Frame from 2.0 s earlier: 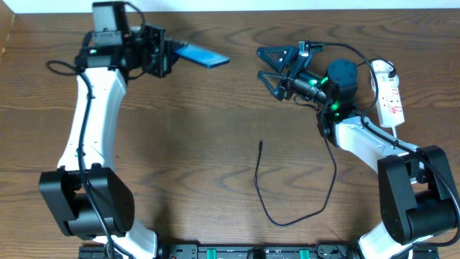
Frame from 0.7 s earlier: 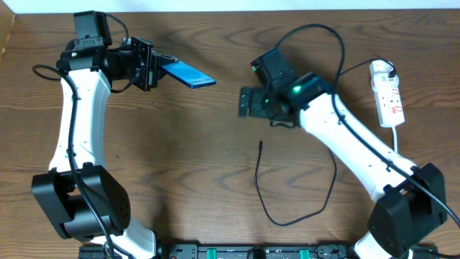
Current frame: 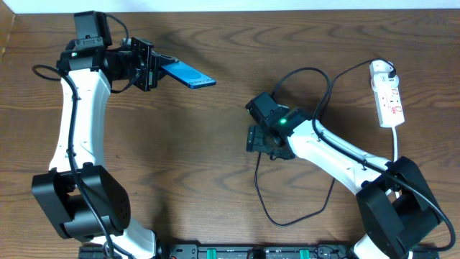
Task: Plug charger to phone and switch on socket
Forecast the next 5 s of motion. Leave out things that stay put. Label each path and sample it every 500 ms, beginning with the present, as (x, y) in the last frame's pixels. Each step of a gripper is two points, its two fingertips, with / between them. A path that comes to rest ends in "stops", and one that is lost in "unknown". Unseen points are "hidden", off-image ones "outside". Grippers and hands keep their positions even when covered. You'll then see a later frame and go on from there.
blue Galaxy phone: (185, 73) (185, 73) (185, 73) (184, 70) (188, 59) (195, 43) (197, 32) (194, 24) (193, 21) (194, 25) (197, 29)
black charging cable: (328, 148) (328, 148) (328, 148) (328, 146) (326, 138) (319, 124) (311, 117) (307, 114) (305, 115) stops
left gripper: (178, 60)/(173, 68) (178, 60)/(173, 68) (178, 60)/(173, 68) (178, 56)/(173, 64) (183, 41)/(177, 50) (192, 18)/(185, 28) (192, 5)/(184, 16) (190, 1)/(183, 12) outside (183, 0)/(178, 8) (189, 0)/(183, 10)
right gripper: (254, 142)/(272, 157) (254, 149)/(270, 154) (258, 149)/(267, 151) (266, 143)/(270, 145) (266, 122)/(268, 125) (248, 88)/(249, 92) (238, 67)/(239, 71) (235, 64)/(236, 68) (225, 72)/(226, 76) (219, 77)/(220, 81) (219, 77)/(221, 81)

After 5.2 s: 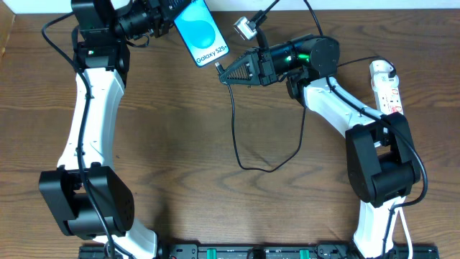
blue Galaxy phone: (199, 31) (199, 31) (200, 31) (202, 32) (201, 31) (199, 29) (199, 28) (197, 25) (195, 22) (194, 18) (192, 14)
black charging cable: (304, 117) (304, 117) (304, 117) (304, 117) (304, 116) (303, 115) (303, 114) (303, 112) (303, 110) (302, 108) (301, 106)
right gripper: (219, 77)/(221, 81) (219, 77)/(221, 81) (219, 77)/(221, 81) (219, 77)/(220, 80) (218, 76)/(219, 79) (217, 73)/(219, 77) (219, 70)/(220, 74) (219, 65)/(220, 69) (217, 61)/(219, 65) (217, 56)/(218, 60) (217, 50)/(218, 55)

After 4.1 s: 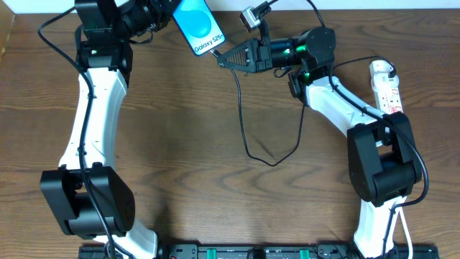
blue Galaxy phone: (195, 22) (193, 17) (192, 13) (191, 9) (189, 6) (189, 4) (189, 3) (187, 2) (184, 1) (189, 1) (190, 1)
black charging cable: (303, 109) (302, 107) (301, 105) (300, 103) (300, 101) (299, 99) stops
right gripper: (217, 60)/(218, 64) (217, 55)/(218, 59) (217, 49)/(217, 54) (216, 44)/(217, 48) (217, 38)/(217, 43) (219, 31)/(220, 36) (222, 24)/(222, 29) (221, 25)/(221, 29) stops

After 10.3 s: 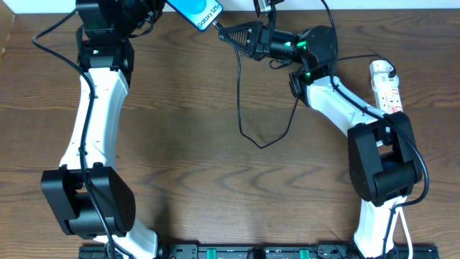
blue Galaxy phone: (190, 3) (191, 3) (191, 3) (191, 3) (191, 4) (191, 5) (192, 6) (192, 7) (189, 9) stops
black charging cable: (298, 99) (298, 99) (298, 99) (298, 99) (298, 99) (298, 100) (297, 101) (295, 101) (295, 98) (298, 95) (303, 110)
right gripper: (218, 32)/(218, 36) (218, 32)/(218, 36) (218, 32)/(218, 37) (218, 32)/(218, 36) (218, 33)/(218, 37) (218, 36)/(218, 40) (215, 38)/(215, 42) (213, 41)/(213, 45) (220, 36)/(220, 40) (230, 30)/(230, 34) (256, 64)/(258, 68)

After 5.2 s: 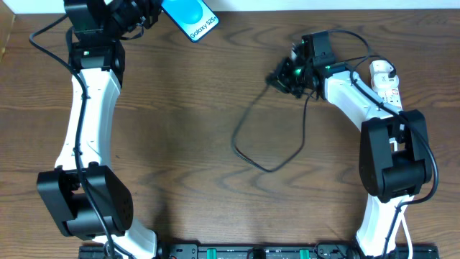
blue Galaxy phone: (186, 11) (186, 11) (186, 11) (187, 11) (187, 11) (187, 11) (187, 11) (188, 13) (189, 19) (190, 21) (194, 21)
black charging cable: (305, 117) (316, 120) (319, 121) (320, 121) (320, 122) (320, 122) (321, 122) (321, 124) (320, 123) (314, 117) (311, 115)
right gripper: (267, 78)/(270, 82) (296, 99)/(299, 102) (300, 105)/(304, 108) (296, 103)/(305, 109) (296, 103)/(304, 108) (297, 104)/(303, 108) (298, 105)/(301, 108) (257, 96)/(259, 100) (232, 87)/(234, 91) (230, 69)/(231, 74) (229, 66)/(231, 71)

